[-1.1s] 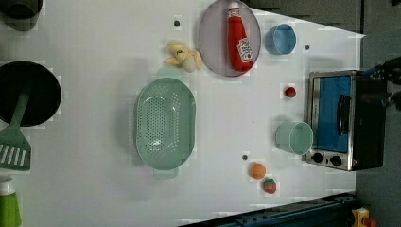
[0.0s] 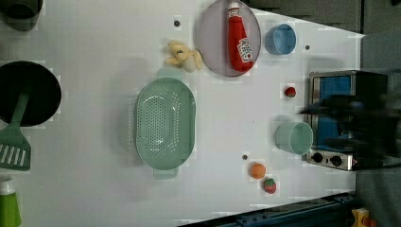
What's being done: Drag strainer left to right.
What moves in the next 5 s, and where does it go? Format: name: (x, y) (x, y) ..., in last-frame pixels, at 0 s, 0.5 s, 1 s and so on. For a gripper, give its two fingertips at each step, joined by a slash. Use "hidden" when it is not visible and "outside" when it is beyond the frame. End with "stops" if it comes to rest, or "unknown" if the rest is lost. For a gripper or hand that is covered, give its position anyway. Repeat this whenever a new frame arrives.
green oval strainer: (165, 124) (165, 124) (165, 124) (165, 124) (169, 125) (182, 124) (200, 124) (219, 125) (237, 121) (256, 117) (267, 120)
black robot gripper: (298, 113)/(320, 143) (231, 116)/(248, 148) (178, 118)/(190, 150) (173, 111)/(179, 141) (175, 110)/(179, 139) (184, 109)/(187, 138) (200, 109)/(203, 137) (220, 110)/(223, 136) (239, 106)/(240, 131) (258, 103)/(259, 128) (269, 106)/(270, 130)

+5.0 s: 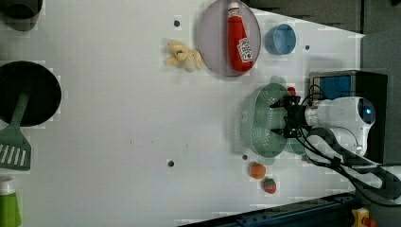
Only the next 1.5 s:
black robot gripper: (269, 107)/(271, 130) (284, 101)/(289, 127) (328, 95)/(340, 124) (361, 96)/(375, 127)

